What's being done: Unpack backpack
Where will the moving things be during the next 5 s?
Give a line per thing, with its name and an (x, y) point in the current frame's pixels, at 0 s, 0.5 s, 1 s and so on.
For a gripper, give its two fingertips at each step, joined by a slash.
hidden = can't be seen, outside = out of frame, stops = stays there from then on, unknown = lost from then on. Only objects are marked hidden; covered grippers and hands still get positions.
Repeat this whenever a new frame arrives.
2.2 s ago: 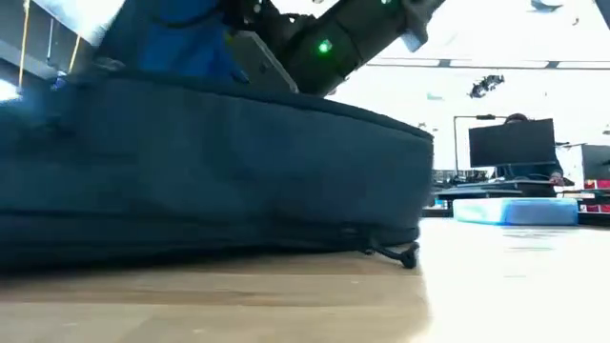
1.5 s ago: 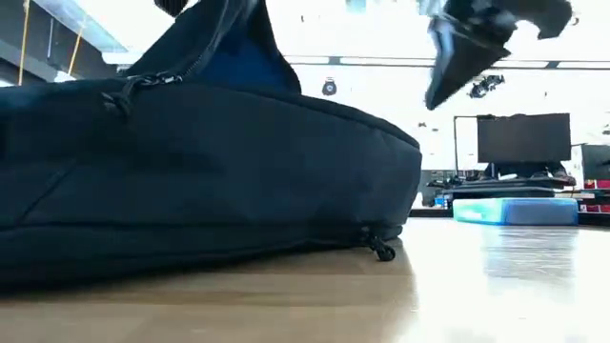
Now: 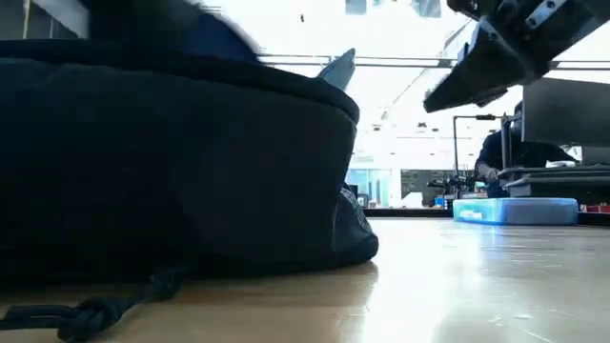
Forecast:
black backpack: (172, 160) (195, 175) (218, 190) (223, 192) (223, 192) (217, 194) (211, 195) stops
blue first aid kit box: (515, 211) (515, 211) (515, 211) (487, 212) (453, 213) (444, 216) (438, 214) (438, 213) (436, 215) (434, 216) (445, 205)
white mesh zipper pouch: (305, 105) (303, 132) (301, 159) (300, 164) (300, 164) (295, 167) hidden hidden hidden hidden hidden
left gripper: (133, 52)/(157, 52) (217, 57)/(227, 55) (300, 61)/(296, 58) (342, 84)/(335, 82) (375, 111)/(367, 111) (398, 177)/(393, 181) (387, 223)/(380, 225) (386, 232)/(378, 233) (389, 232)/(382, 234) (392, 232)/(385, 234) (395, 231)/(387, 234)
right gripper: (424, 101)/(427, 111) (448, 129)/(454, 137) (472, 156)/(481, 162) (458, 158)/(467, 160) (436, 152)/(442, 152) (497, 157)/(503, 158) (517, 223)/(526, 227) (517, 226)/(527, 230) (489, 212)/(520, 222) (461, 199)/(513, 215) (464, 180)/(512, 204)

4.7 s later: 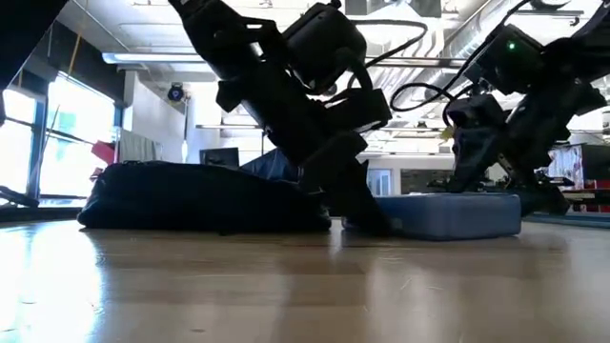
black backpack: (208, 195) (208, 195) (208, 194) (208, 193) (208, 193) (207, 194) (207, 194) (208, 189) (210, 191) (210, 191) (219, 185)
blue first aid kit box: (433, 216) (447, 193) (438, 179) (427, 167) (422, 149) (421, 145) (418, 136) (408, 77) (391, 106) (400, 96) (402, 99)
left gripper: (394, 232)/(386, 234) (396, 227)/(389, 231) (370, 161)/(363, 165) (335, 124)/(338, 127) (309, 129)/(328, 134) (288, 148)/(304, 151) (266, 161)/(275, 162) (249, 116)/(255, 116) (270, 33)/(276, 30) (280, 135)/(286, 131) (270, 113)/(277, 110)
right gripper: (450, 193)/(510, 212) (457, 167)/(506, 196) (445, 158)/(486, 185) (438, 154)/(473, 174) (434, 142)/(468, 160) (434, 140)/(467, 157) (433, 130)/(464, 148) (423, 65)/(450, 93) (395, 96)/(429, 119) (412, 86)/(443, 110) (412, 89)/(444, 112)

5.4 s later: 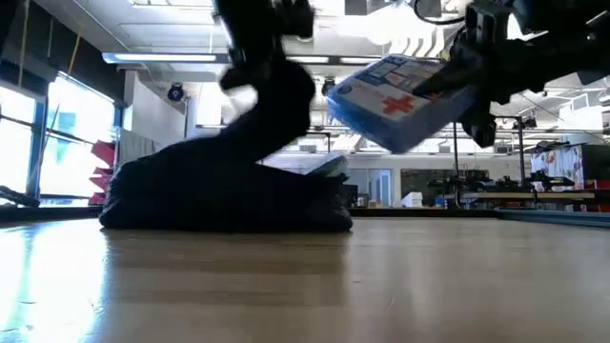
black backpack: (227, 179) (351, 171) (343, 171) (336, 170) (329, 170) (315, 166) (309, 164) (306, 164) (305, 164) (286, 162) (265, 159)
blue first aid kit box: (403, 102) (360, 103) (380, 117) (400, 131) (419, 145) (400, 154) (384, 144) (386, 146) hidden hidden hidden
white mesh zipper pouch: (305, 177) (448, 157) (451, 165) (454, 173) (457, 181) (434, 184) (417, 184) (416, 185) (419, 187) (386, 192) hidden
left gripper: (262, 95)/(270, 93) (281, 11)/(289, 11) outside outside outside outside outside outside outside outside outside
right gripper: (412, 92)/(445, 114) (362, 87)/(396, 114) (369, 95)/(410, 127) (376, 103)/(425, 140) (383, 111)/(440, 152) (358, 140)/(406, 159) (345, 128)/(386, 148) (371, 129)/(407, 143) (432, 121)/(460, 130) (376, 170)/(404, 178) (365, 141)/(388, 144)

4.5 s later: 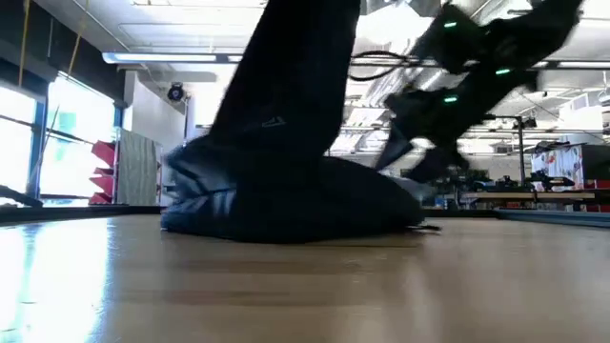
black backpack: (286, 162) (265, 159) (259, 170) (257, 185) (256, 186) (255, 188) (254, 189) (232, 186) (223, 188) (207, 187) (202, 187)
blue first aid kit box: hidden hidden hidden hidden hidden (291, 168) (281, 186) (243, 181) (239, 184) (219, 185) (212, 186)
white mesh zipper pouch: (386, 192) hidden hidden (315, 166) (322, 171) (329, 176) (343, 190) (307, 181) (308, 181) (280, 183) (277, 184)
left gripper: outside outside (313, 63)/(322, 61) (338, 67)/(344, 66) (245, 125)/(252, 123) (152, 183)/(160, 181) (191, 151)/(198, 148) (218, 108)/(225, 104) (234, 166)/(246, 162) (251, 219)/(262, 217) (229, 220)/(241, 218)
right gripper: (376, 170)/(404, 178) (365, 141)/(388, 144) (441, 117)/(460, 127) (446, 165)/(469, 169) (407, 180)/(425, 186) (367, 195)/(381, 204) (360, 187)/(372, 196) (358, 134)/(374, 147) (373, 155)/(395, 174) (326, 159)/(328, 178) (331, 150)/(334, 173)

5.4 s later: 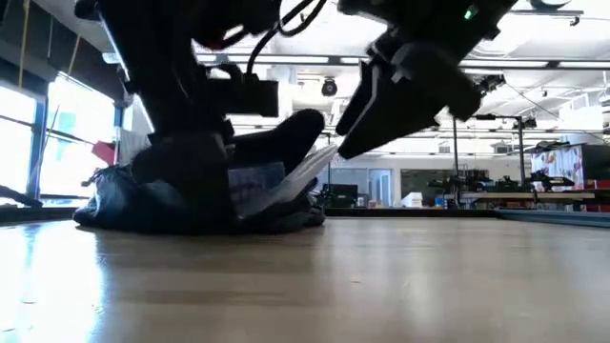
black backpack: (203, 187) (221, 186) (207, 188) (195, 189) (195, 189) (195, 189) (166, 185) (136, 182) (124, 181) (136, 177) (157, 171)
white mesh zipper pouch: (278, 184) (253, 175) (229, 154) (219, 140) (218, 136) (217, 131) (206, 128) (195, 125) (193, 128) (235, 134) (300, 138)
left gripper: (217, 229)/(232, 227) (155, 236)/(172, 235) (73, 235)/(90, 234) (42, 236)/(58, 235) (55, 239)/(71, 236) (69, 243)/(84, 238) (42, 191)/(57, 189) (15, 140)/(30, 139) (36, 148)/(53, 145) (105, 145)/(123, 141) (186, 110)/(200, 105)
right gripper: (338, 133)/(342, 158) (289, 137)/(313, 162) (243, 140)/(253, 162) (224, 138)/(222, 154) (214, 137)/(211, 152) (204, 136)/(199, 150) (206, 143)/(206, 159) (207, 150)/(212, 168) (209, 154)/(215, 173) (251, 165)/(260, 181) (319, 181)/(334, 193)

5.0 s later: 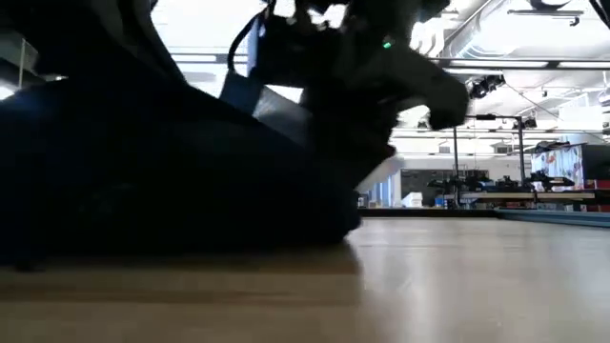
black backpack: (157, 171) (162, 173) (167, 181) (141, 189) (116, 197) (91, 205) (81, 167) (81, 176) (100, 195) (120, 192) (140, 188)
white mesh zipper pouch: (300, 138) (319, 129) (305, 143) (246, 140) (187, 137) (129, 133) (100, 152) (100, 167) (110, 133) (121, 135) (132, 137)
left gripper: (186, 110)/(200, 105) (191, 112)/(208, 103) (157, 103)/(173, 95) outside outside outside outside outside outside outside outside
right gripper: (319, 181)/(334, 193) (276, 129)/(289, 139) (176, 126)/(187, 138) (214, 140)/(232, 152) (253, 155)/(276, 166) (291, 170)/(321, 180) (191, 152)/(206, 186) (173, 167)/(176, 200) (229, 205)/(243, 221) (237, 201)/(249, 216) (245, 198)/(256, 211)

